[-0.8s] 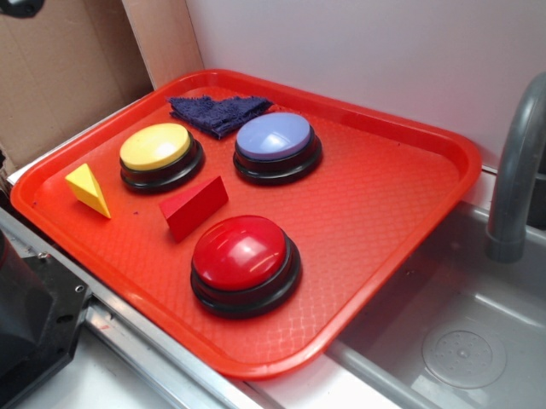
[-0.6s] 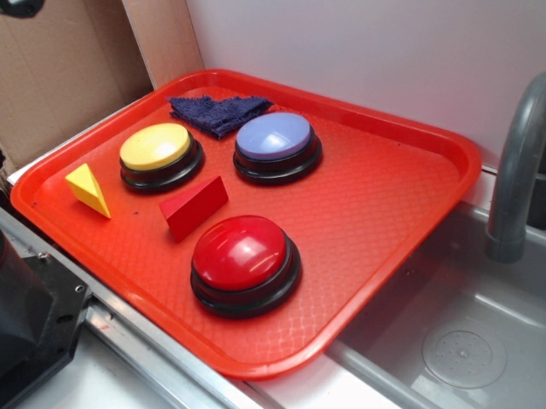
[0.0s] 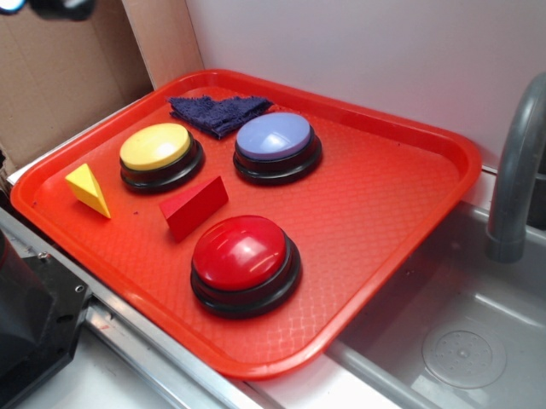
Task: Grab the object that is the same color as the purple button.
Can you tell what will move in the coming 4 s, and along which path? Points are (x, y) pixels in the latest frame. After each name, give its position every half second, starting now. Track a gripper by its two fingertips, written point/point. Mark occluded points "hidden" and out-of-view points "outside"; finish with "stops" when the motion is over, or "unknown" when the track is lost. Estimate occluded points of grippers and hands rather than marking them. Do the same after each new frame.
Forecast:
dark purple cloth: (219, 113) (219, 113) (219, 113) (219, 113) (221, 113) (228, 113) (228, 116) (209, 104) (160, 104)
robot's right gripper: (19, 15)/(77, 17) (98, 48)/(169, 33) (148, 73)/(204, 49) (178, 91)/(224, 67) (179, 118)/(223, 99) (191, 120)/(224, 105) (196, 120)/(216, 111) (191, 79)/(212, 73) (173, 78)/(196, 77)

